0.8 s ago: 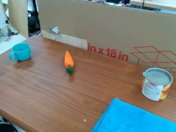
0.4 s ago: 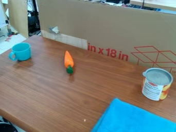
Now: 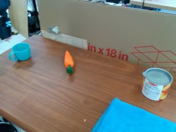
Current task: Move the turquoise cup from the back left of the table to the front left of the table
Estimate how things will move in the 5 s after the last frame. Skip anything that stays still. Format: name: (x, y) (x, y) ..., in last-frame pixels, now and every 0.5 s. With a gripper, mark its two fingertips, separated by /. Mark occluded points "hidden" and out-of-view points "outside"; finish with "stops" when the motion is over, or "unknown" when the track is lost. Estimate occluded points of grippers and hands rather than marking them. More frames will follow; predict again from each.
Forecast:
turquoise cup: (21, 52) (21, 52) (21, 52) (21, 52) (21, 52) (22, 53) (23, 60) (23, 75) (23, 90) (25, 94) (26, 98)
black robot gripper: (0, 34)/(5, 39) (12, 39)/(22, 43) (20, 44)/(32, 48) (21, 48)/(33, 52) (24, 50)/(33, 54) (26, 51)/(30, 53) (26, 58)/(27, 60) (23, 74)/(23, 77) (20, 90)/(19, 94) (21, 95)/(20, 99) (22, 100)/(20, 105)

